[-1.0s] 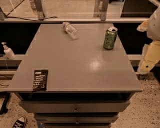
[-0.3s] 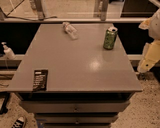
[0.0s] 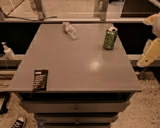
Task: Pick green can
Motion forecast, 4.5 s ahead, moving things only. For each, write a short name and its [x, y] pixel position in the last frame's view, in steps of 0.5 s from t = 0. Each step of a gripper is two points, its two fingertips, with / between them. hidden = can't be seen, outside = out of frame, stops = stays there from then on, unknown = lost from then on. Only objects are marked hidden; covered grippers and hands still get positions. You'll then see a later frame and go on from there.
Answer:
green soda can: [110, 38] [110, 38] [110, 38] [110, 38] [110, 38] [110, 38] [110, 38] [110, 38] [108, 38] [100, 33]
robot gripper: [138, 65]/[144, 22] [131, 55]/[143, 20] [122, 50]/[138, 25] [116, 50]/[132, 30] [112, 49]/[128, 31] [109, 49]/[124, 31] [104, 47]/[118, 30] [102, 44]/[112, 30] [103, 40]/[107, 32] [95, 34]/[99, 26]

